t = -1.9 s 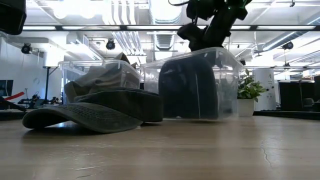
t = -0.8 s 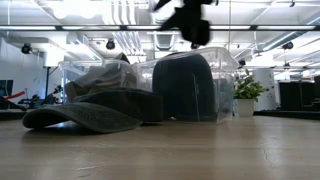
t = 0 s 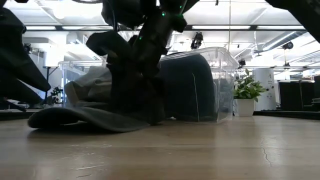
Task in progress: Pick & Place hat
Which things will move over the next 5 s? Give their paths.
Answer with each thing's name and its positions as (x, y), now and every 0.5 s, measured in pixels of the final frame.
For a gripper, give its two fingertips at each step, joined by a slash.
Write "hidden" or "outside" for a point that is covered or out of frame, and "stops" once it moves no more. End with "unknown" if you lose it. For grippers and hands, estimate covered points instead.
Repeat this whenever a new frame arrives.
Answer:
dark gray cap: (100, 114) (90, 117) (90, 117) (104, 120) (109, 123) (108, 123) (109, 123) (110, 124) (121, 111) (113, 97) (172, 33)
robot's left gripper: (36, 97)/(44, 87) (27, 89)/(34, 81) outside outside/(8, 128) (69, 106)/(76, 97) outside outside outside (60, 92)/(79, 59) (86, 58)/(87, 56) outside
robot's right gripper: (112, 115)/(121, 118) (120, 82)/(131, 92) (126, 80)/(135, 87) (167, 132)/(177, 136) (126, 77)/(143, 97) (168, 129)/(180, 133) (164, 137)/(174, 140) (159, 135)/(168, 139) (155, 133)/(164, 137) (172, 86)/(178, 92) outside

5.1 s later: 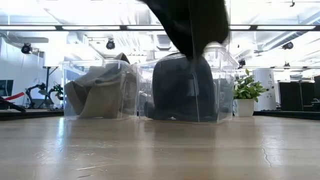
dark gray cap: (187, 17) (173, 16) (178, 42) (183, 57) (184, 62) (184, 64) (184, 64) (185, 69) (192, 74) stops
clear plastic bin: (186, 87) (186, 87) (186, 87) (186, 87) (186, 87) (186, 87) (186, 87) (189, 87) (200, 87) stops
navy blue cap: (183, 89) (183, 89) (183, 89) (183, 89) (183, 89) (183, 89) (183, 89) (184, 90) (194, 92) stops
robot's left gripper: outside outside (163, 16)/(163, 15) (169, 39)/(173, 33) (163, 28)/(171, 20) outside (139, 43)/(149, 32) (145, 70)/(154, 62) (152, 65)/(159, 58) outside outside
robot's right gripper: outside outside/(225, 3) (223, 5)/(227, 8) (232, 12)/(237, 14) (232, 12)/(236, 14) (234, 19)/(238, 21) (225, 60)/(227, 61) (227, 68)/(228, 68) (240, 62)/(240, 62) (247, 30)/(247, 31) (224, 62)/(225, 63)

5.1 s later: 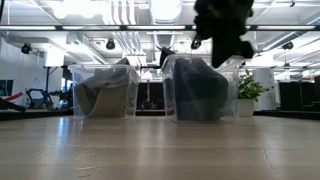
dark gray cap: (194, 75) (187, 80) stops
clear plastic bin: (202, 87) (193, 91) stops
navy blue cap: (196, 93) (189, 94) stops
robot's left gripper: outside (72, 24)/(83, 15) outside outside outside outside (81, 27)/(78, 21) (80, 42)/(77, 37) (78, 48)/(75, 44) (78, 49)/(75, 44) (78, 51)/(75, 47)
robot's right gripper: (214, 67)/(215, 68) (186, 59)/(187, 59) (208, 6)/(208, 7) outside outside (226, 8)/(226, 9) (220, 24)/(220, 25) (217, 45)/(217, 46) (217, 75)/(217, 76) (227, 98)/(227, 98) (238, 34)/(238, 35)

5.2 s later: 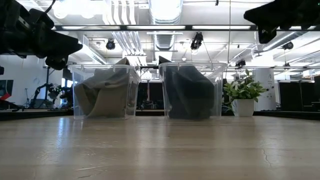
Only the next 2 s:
robot's right gripper: (243, 16)/(243, 17) (247, 30)/(247, 31) (252, 44)/(251, 45) (251, 49)/(250, 50) (251, 49)/(250, 50)

